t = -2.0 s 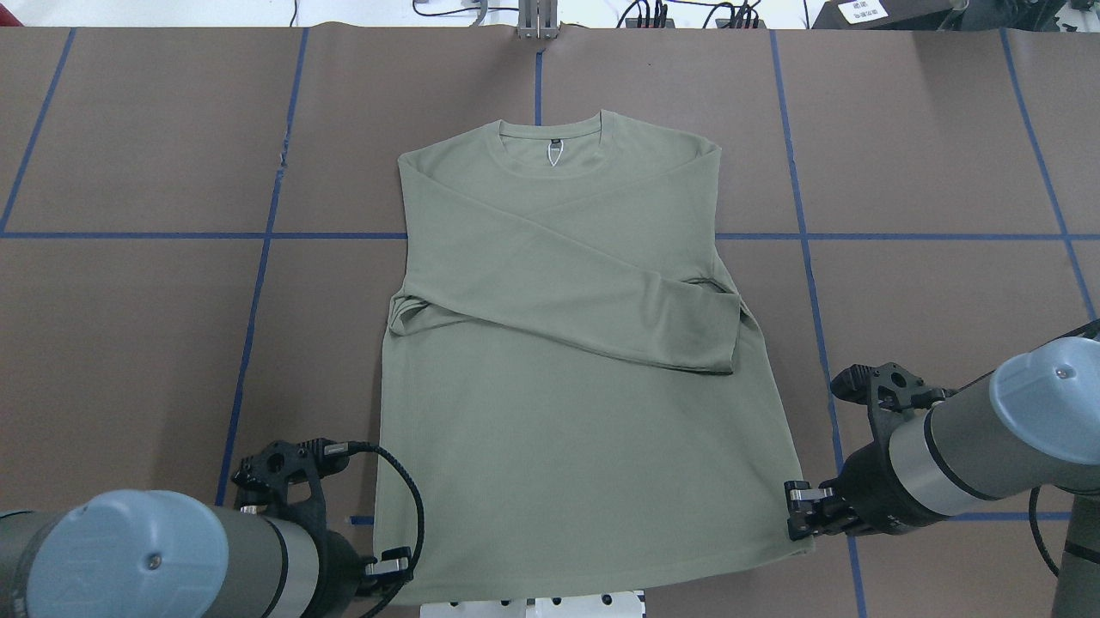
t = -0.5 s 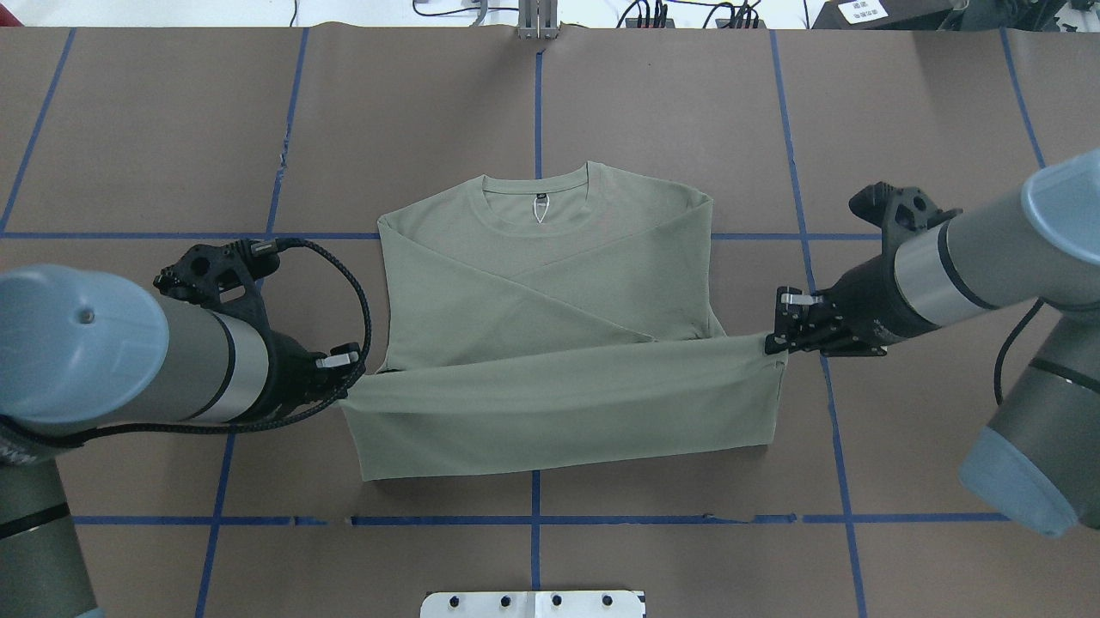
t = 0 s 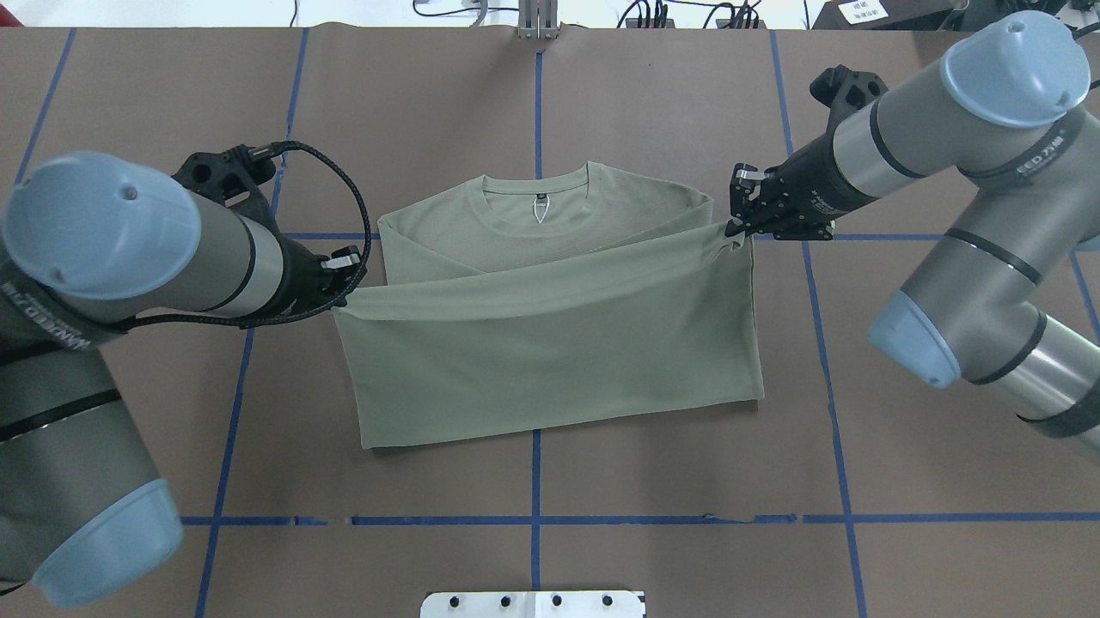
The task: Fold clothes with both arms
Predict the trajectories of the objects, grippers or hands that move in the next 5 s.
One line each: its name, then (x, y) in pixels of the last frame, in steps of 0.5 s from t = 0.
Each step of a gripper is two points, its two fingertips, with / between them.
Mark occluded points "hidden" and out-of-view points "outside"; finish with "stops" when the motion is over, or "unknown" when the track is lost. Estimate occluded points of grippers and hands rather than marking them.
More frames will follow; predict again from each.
robot's left gripper: (336, 300)/(339, 298) (340, 229)/(343, 227) (351, 210)/(353, 209) (356, 208)/(358, 207) (363, 207)/(365, 205) (352, 214)/(376, 202) (332, 220)/(388, 191) (340, 215)/(397, 184) stops
robot's right gripper: (730, 233)/(732, 234) (718, 190)/(720, 191) (712, 182)/(715, 183) (723, 176)/(725, 178) (717, 178)/(720, 179) (705, 179)/(720, 186) (686, 177)/(737, 201) (704, 257)/(762, 279) (707, 320)/(766, 336) (704, 334)/(763, 349) (703, 343)/(757, 357)

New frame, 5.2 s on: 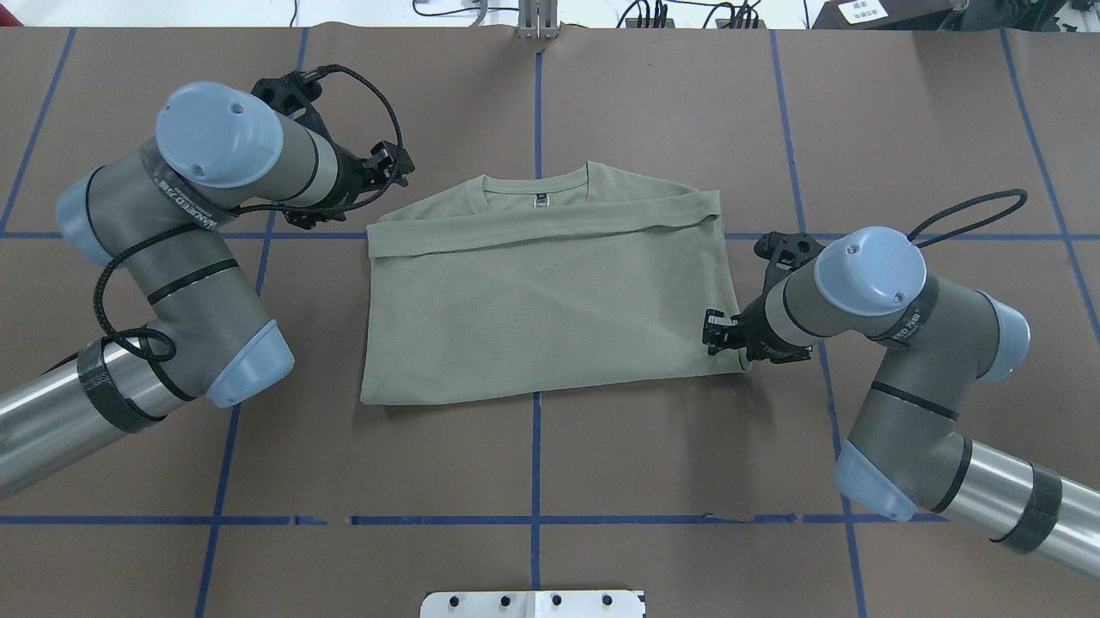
olive green long-sleeve shirt: (553, 290) (567, 297) (618, 343) (679, 413) (693, 436) stops
robot's left gripper: (345, 212)/(402, 181) (347, 210)/(405, 179) (349, 209)/(407, 177) (355, 217)/(413, 185) (363, 228)/(423, 198) (405, 321)/(466, 293) (455, 476)/(515, 443) (460, 490)/(518, 456) (460, 467)/(515, 435) (466, 457)/(520, 426) (476, 451)/(515, 427)
robot's right gripper: (710, 347)/(744, 356) (736, 358)/(739, 358) (785, 438)/(788, 438) (832, 593)/(836, 594) (813, 613)/outside (765, 482)/(836, 502) (761, 383)/(828, 411) (761, 372)/(827, 402) stops

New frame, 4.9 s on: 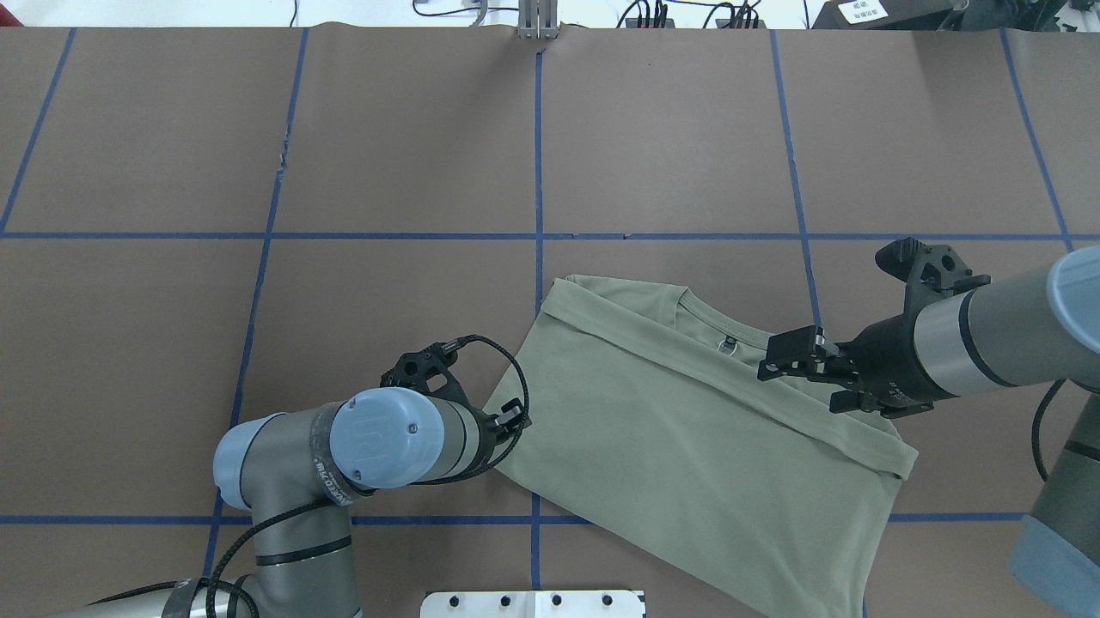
olive green long-sleeve shirt: (694, 438) (688, 429) (645, 399) (604, 363) (575, 318) (569, 303) (563, 287) stops
robot's left gripper: (473, 453)/(518, 427) (488, 415)/(492, 412) (458, 336)/(462, 334) (443, 236)/(447, 234) (452, 160)/(455, 158) (487, 123)/(490, 121) (479, 114)/(504, 108) (434, 83)/(491, 75) (356, 121)/(415, 117) (325, 158)/(390, 155) (317, 172)/(382, 169)
robot's right gripper: (761, 372)/(827, 401) (763, 369)/(829, 399) (767, 351)/(832, 383) (755, 331)/(820, 363) (738, 318)/(801, 351) (737, 312)/(800, 345) (738, 305)/(801, 338) (696, 293)/(760, 322) (648, 318)/(716, 329) (611, 365)/(678, 364) (596, 403)/(661, 394)

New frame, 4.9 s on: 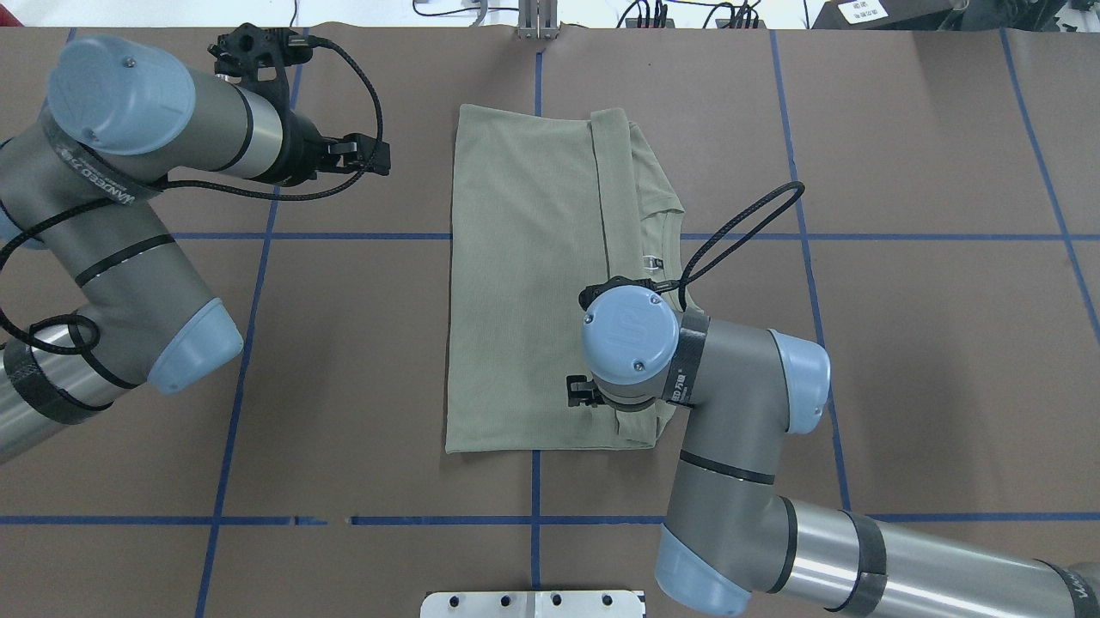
robot's left gripper: (318, 170)/(384, 167) (317, 179)/(383, 176) (326, 193)/(392, 190) (330, 197)/(395, 193) (336, 199)/(401, 195) (341, 199)/(406, 195) (342, 199)/(407, 196) (339, 203)/(404, 200) stops
robot's right gripper: (598, 399)/(664, 391) (601, 410)/(665, 401) (614, 414)/(678, 403) (625, 410)/(688, 398) (661, 394)/(724, 380) (719, 387)/(784, 370) (682, 339)/(748, 321) (621, 286)/(682, 269) (605, 254)/(663, 237) (600, 246)/(651, 231) (609, 249)/(635, 241)

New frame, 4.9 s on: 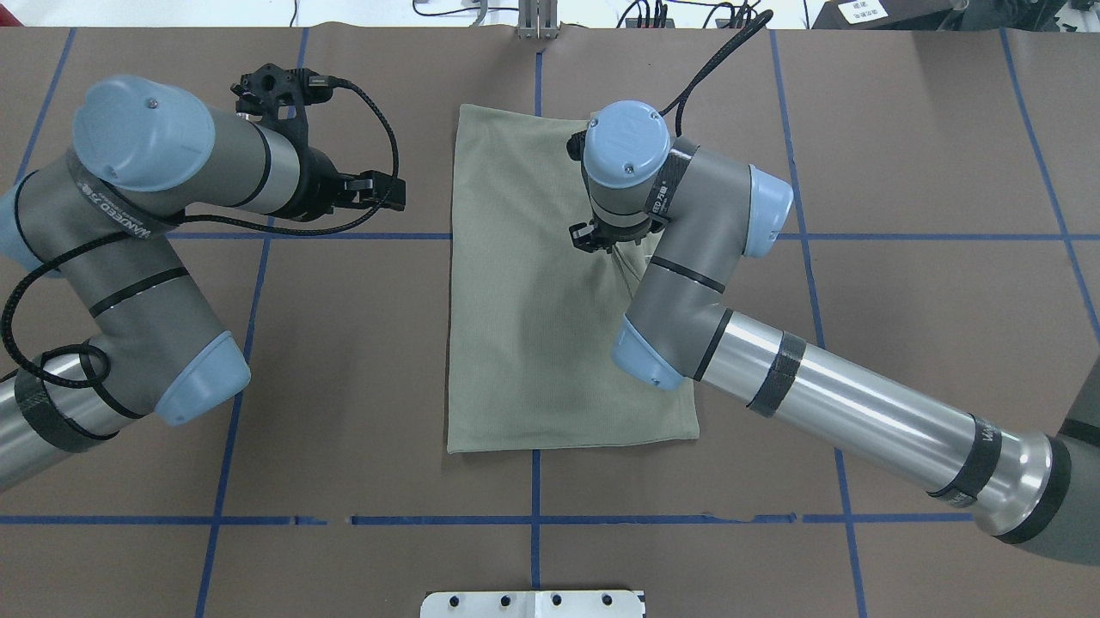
robot's left gripper: (335, 205)/(400, 203) (335, 204)/(399, 202) (335, 204)/(400, 201) (335, 203)/(400, 201) (338, 203)/(403, 200) (341, 201)/(406, 198) (342, 199)/(408, 196) (349, 193)/(415, 191) (348, 189)/(415, 187) stops
robot's right gripper: (608, 248)/(636, 239) (612, 252)/(630, 247) (615, 254)/(627, 250) (622, 250)/(623, 250) (658, 247)/(659, 247) (681, 252)/(682, 252) (686, 250)/(689, 249) (686, 233)/(717, 224) (636, 202)/(693, 185) (629, 195)/(683, 177) (643, 201)/(696, 181)

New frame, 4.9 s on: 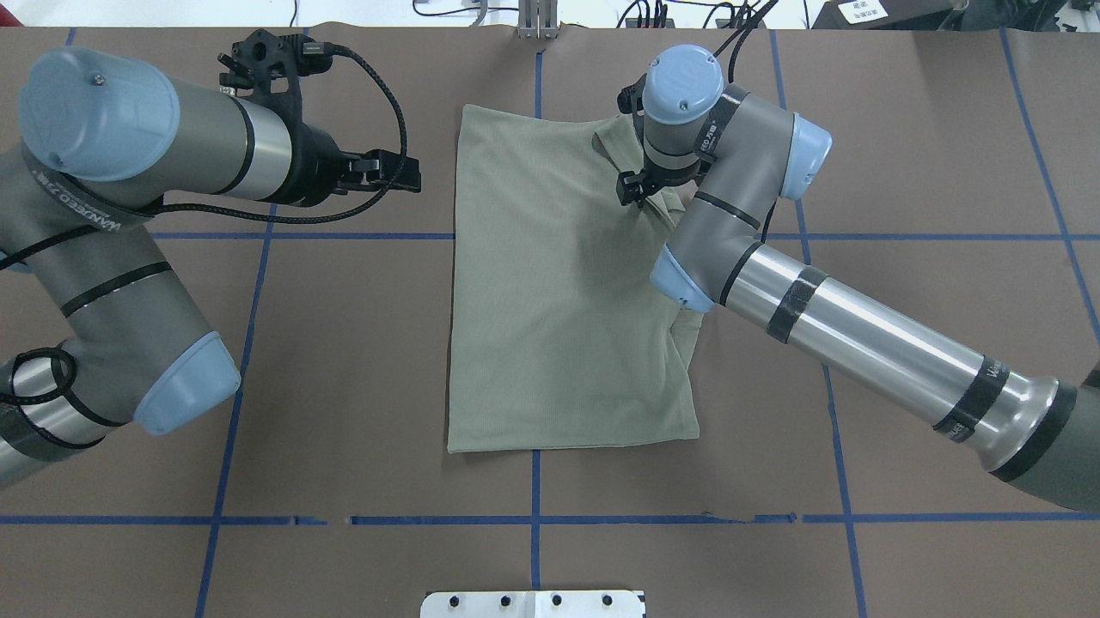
robot's right gripper: (640, 201)/(694, 182) (658, 189)/(711, 170) (700, 176)/(754, 156) (686, 151)/(741, 132) (615, 143)/(670, 126) (601, 154)/(625, 146) (605, 154)/(618, 149) (615, 148)/(615, 148) (636, 120)/(636, 120) (672, 121)/(675, 119) (660, 124)/(698, 105)

